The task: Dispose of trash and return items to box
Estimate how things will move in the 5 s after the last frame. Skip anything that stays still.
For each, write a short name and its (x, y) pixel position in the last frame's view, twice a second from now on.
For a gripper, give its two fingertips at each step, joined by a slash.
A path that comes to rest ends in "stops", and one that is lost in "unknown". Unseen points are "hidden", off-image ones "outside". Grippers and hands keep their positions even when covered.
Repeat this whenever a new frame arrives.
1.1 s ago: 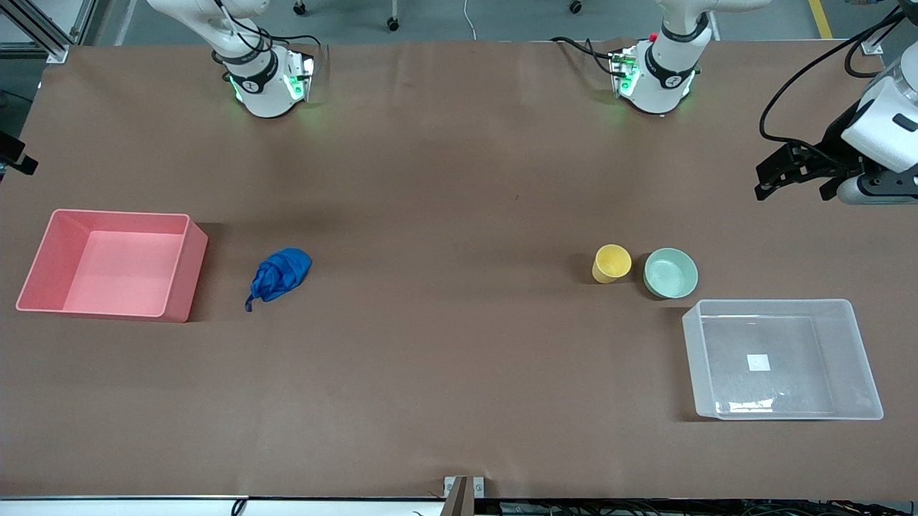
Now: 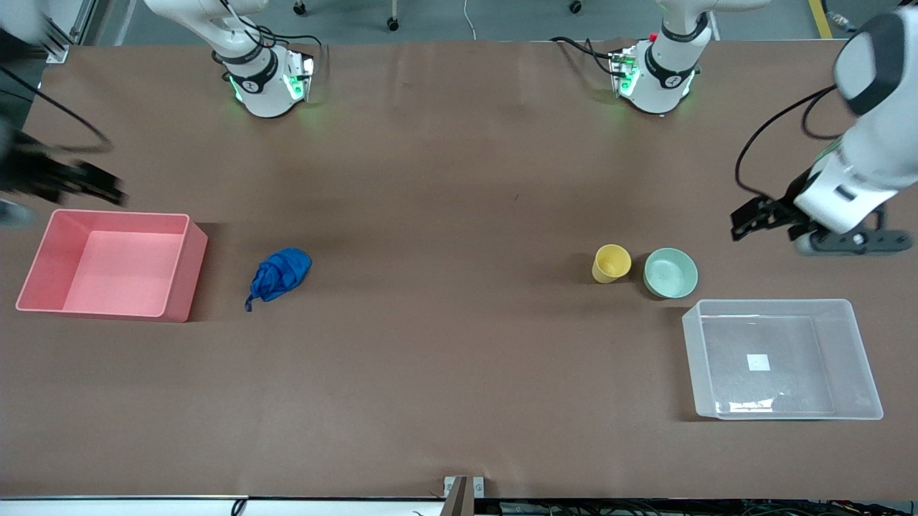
blue crumpled cloth: (280, 275) (280, 275) (280, 275) (284, 274) (288, 272) (202, 258) (101, 249) (122, 260) (142, 269) stops
green bowl: (670, 272) (670, 272) (670, 272) (671, 270) (673, 267) (727, 284) (751, 347) (745, 357) (739, 361) stops
robot's left gripper: (737, 236)/(789, 236) (692, 263)/(733, 262) (672, 273)/(708, 271) (675, 276)/(693, 275) (693, 269)/(695, 269) (759, 288)/(762, 288) (778, 351)/(779, 351) (759, 363)/(768, 362) (761, 356)/(801, 356) (667, 272)/(707, 281) (610, 257)/(642, 267)
robot's right gripper: (64, 198)/(120, 200) (215, 264)/(258, 258) (245, 282)/(282, 278) (265, 283)/(281, 282) (276, 279)/(282, 280) (172, 267)/(180, 267) (78, 259)/(85, 259) (116, 271)/(130, 270) (62, 268)/(106, 266) (69, 243)/(116, 253) (15, 190)/(73, 203)

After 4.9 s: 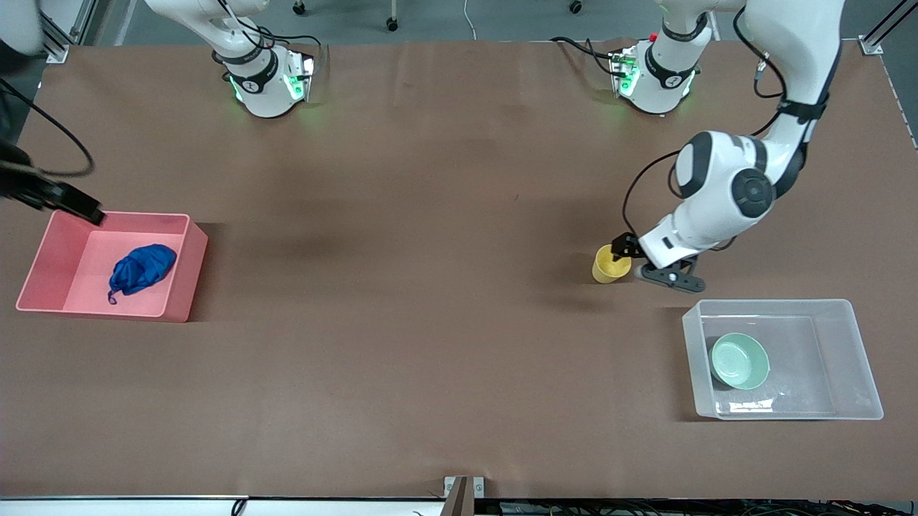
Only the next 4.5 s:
yellow cup: (611, 264) (650, 282) (689, 301) (727, 319) (739, 340) (748, 358) stops
robot's left gripper: (617, 259)/(653, 269) (613, 272)/(625, 275) (628, 272)/(629, 273) (738, 328)/(739, 328) (757, 362)/(759, 362) (758, 367)/(775, 369) (791, 354)/(841, 356) (830, 273)/(888, 277) (863, 200)/outside (850, 185)/(916, 187)
robot's right gripper: (48, 206)/(101, 221) (2, 182)/(62, 192) (6, 182)/(65, 192) outside/(47, 182) outside/(49, 182) outside/(41, 181) stops

